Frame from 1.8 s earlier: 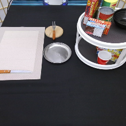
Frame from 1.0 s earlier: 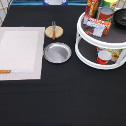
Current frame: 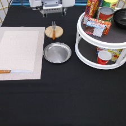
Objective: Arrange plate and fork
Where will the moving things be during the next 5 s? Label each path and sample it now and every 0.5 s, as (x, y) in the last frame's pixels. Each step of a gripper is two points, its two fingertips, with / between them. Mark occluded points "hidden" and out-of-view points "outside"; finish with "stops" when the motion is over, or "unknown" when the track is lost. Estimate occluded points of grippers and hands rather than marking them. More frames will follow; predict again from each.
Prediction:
round metal plate: (57, 53) (57, 53) (57, 53) (57, 53) (57, 53) (57, 53) (57, 53) (54, 53) (49, 54) (42, 54) (34, 53)
gripper: (47, 16)/(62, 15) (47, 25)/(62, 24) (47, 34)/(61, 34) (46, 43)/(60, 42) (46, 50)/(60, 50) (47, 52)/(60, 52) (47, 53)/(60, 53) (45, 54)/(58, 54) (40, 54)/(53, 54) (32, 53)/(44, 54) (24, 52)/(37, 53)

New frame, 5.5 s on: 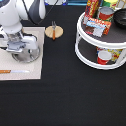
round metal plate: (26, 52) (19, 52) (17, 52) stops
gripper: (17, 51)/(30, 53) (10, 51)/(23, 51) (8, 51)/(21, 51) (11, 49)/(25, 48) (13, 43)/(28, 42) (13, 33)/(30, 32) (20, 23)/(37, 24) (31, 17)/(46, 17) (40, 18)/(54, 17) (43, 23)/(56, 22) (46, 29)/(58, 27)

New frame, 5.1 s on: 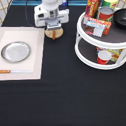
fork with wooden handle: (54, 31) (54, 31) (54, 31) (54, 31) (54, 31) (54, 31) (52, 27) (44, 26) (36, 25) (28, 24) (27, 24)
gripper: (47, 30)/(58, 28) (48, 32)/(59, 30) (48, 34)/(60, 32) (48, 34)/(60, 32) (50, 35)/(58, 33) (53, 34)/(55, 34) (51, 31)/(53, 30) (42, 29)/(45, 29) (32, 28)/(34, 29) (23, 27)/(25, 27) (22, 27)/(24, 28)

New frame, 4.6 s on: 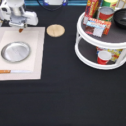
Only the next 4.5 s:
fork with wooden handle: (27, 24) (27, 24) (28, 25) (28, 27) (27, 30) (22, 32) (21, 32) (22, 32) stops
gripper: (22, 27)/(25, 27) (22, 27)/(24, 28) (23, 27)/(24, 28) (24, 27)/(25, 28) (21, 29)/(21, 31) (16, 32)/(15, 33) (16, 32)/(16, 33) (17, 31)/(17, 32) (18, 31)/(18, 32) (16, 27)/(15, 33)

